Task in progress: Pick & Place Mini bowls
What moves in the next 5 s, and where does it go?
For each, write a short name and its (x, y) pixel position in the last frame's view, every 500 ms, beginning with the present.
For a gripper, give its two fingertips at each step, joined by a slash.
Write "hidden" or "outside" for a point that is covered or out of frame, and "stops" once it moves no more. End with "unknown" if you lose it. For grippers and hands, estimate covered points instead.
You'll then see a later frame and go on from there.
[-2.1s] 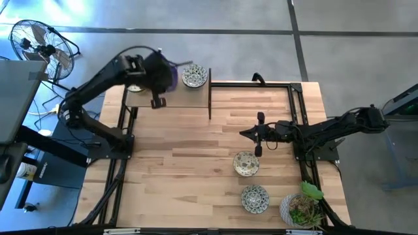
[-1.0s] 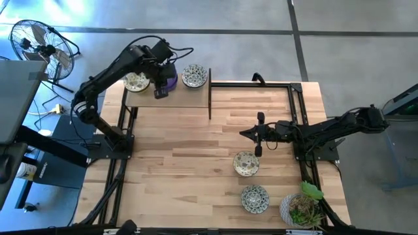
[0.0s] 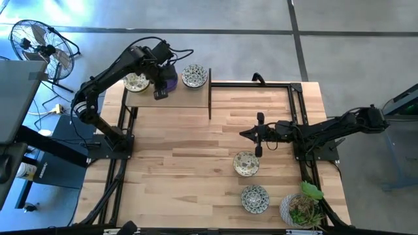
cream floral mini bowl: (246, 164) (246, 164) (246, 164) (246, 164) (246, 164) (246, 164) (246, 164) (246, 164) (243, 161) (236, 155) (214, 149)
robot's left gripper: (166, 84)/(166, 87) (169, 79)/(169, 79) (194, 100)/(194, 100) (203, 119)/(203, 119) (198, 123)/(198, 123) (192, 127)/(192, 127) (188, 128)/(188, 128) stops
robot's right gripper: (239, 134)/(239, 134) (239, 134)/(239, 134) (239, 133)/(239, 133) (239, 133)/(239, 133) (241, 133)/(241, 133) (245, 138)/(245, 137) (253, 161)/(253, 154) (259, 176)/(256, 168) (256, 172)/(254, 168) (244, 165)/(244, 165) (221, 158)/(220, 158)

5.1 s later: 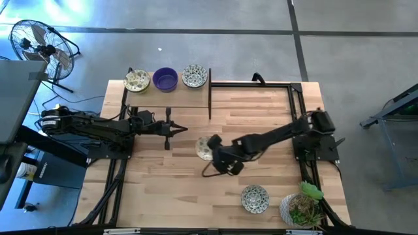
cream floral mini bowl: (208, 148) (197, 148) (195, 146) stops
robot's left gripper: (188, 130)/(188, 130) (188, 130)/(188, 130) (188, 130)/(188, 130) (188, 131)/(188, 131) (188, 132)/(188, 132) (188, 139)/(188, 139) (179, 147)/(179, 147) (187, 153)/(185, 161) (194, 154)/(194, 162) (195, 147)/(196, 156) (196, 151)/(196, 154)
robot's right gripper: (216, 157)/(216, 157) (206, 154)/(206, 154) (205, 153)/(203, 152) (207, 154)/(204, 149) (216, 145)/(216, 144) (229, 134)/(229, 134) stops

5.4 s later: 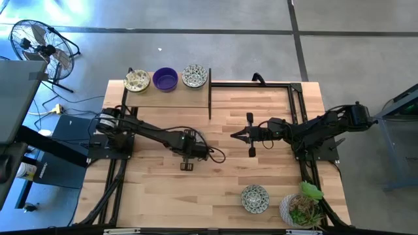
cream floral mini bowl: (193, 143) (184, 124) (175, 105) (165, 91) (155, 87) (144, 82) (138, 79) stops
robot's left gripper: (193, 151)/(193, 152) (189, 145)/(189, 146) (187, 130)/(187, 131) (165, 96)/(165, 97) (146, 81)/(146, 82) (142, 82)/(142, 83) (141, 87)/(141, 87) (140, 85)/(141, 88) stops

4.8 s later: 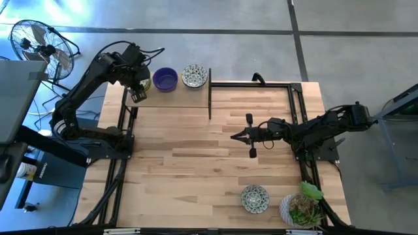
robot's left gripper: (138, 81)/(141, 88) (142, 87)/(142, 88) (142, 86)/(143, 90) (140, 84)/(142, 91) (144, 77)/(145, 82) (163, 78)/(163, 78) (188, 106)/(188, 107) (189, 120)/(189, 120) (187, 124)/(187, 124) stops
robot's right gripper: (231, 137)/(231, 137) (231, 138)/(231, 137) (231, 138)/(231, 137) (231, 137)/(231, 137) (231, 138)/(231, 137) (231, 137)/(231, 137) (231, 138)/(231, 137) (230, 145)/(230, 144) (240, 163)/(240, 159) (252, 171)/(253, 164) (257, 182)/(259, 175)

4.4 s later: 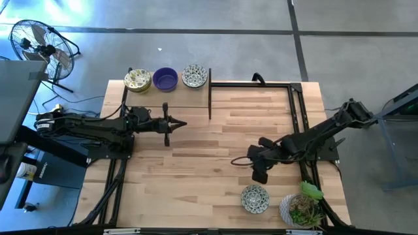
blue-and-white patterned mini bowl: (255, 199) (255, 199) (255, 199) (255, 199) (254, 199) (249, 195) (234, 176) (219, 157) (209, 145) (207, 144) (205, 143)
robot's right gripper: (251, 167)/(252, 161) (256, 181)/(258, 174) (258, 185)/(261, 176) (258, 191)/(260, 182) (254, 192)/(256, 187) (250, 190)/(250, 189) (228, 157)/(229, 156) (215, 143)/(216, 143) (214, 139)/(215, 138) (212, 139)/(213, 138) (211, 139)/(213, 137)

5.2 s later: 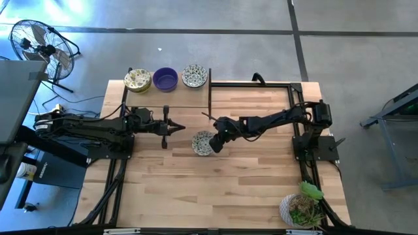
blue-and-white patterned mini bowl: (204, 143) (205, 142) (205, 142) (205, 142) (205, 142) (204, 141) (204, 140) (199, 117) (191, 80) (192, 78) (193, 76)
robot's left gripper: (186, 128)/(186, 128) (186, 128)/(186, 128) (186, 131)/(186, 131) (190, 143)/(190, 143) (200, 147)/(197, 153) (202, 149)/(198, 154) (199, 150)/(198, 150) (196, 142)/(196, 143) (188, 94)/(188, 95) (193, 78)/(193, 78) (193, 82)/(193, 82)
robot's right gripper: (210, 141)/(213, 138) (211, 142)/(214, 138) (217, 141)/(219, 136) (230, 138)/(230, 136) stops

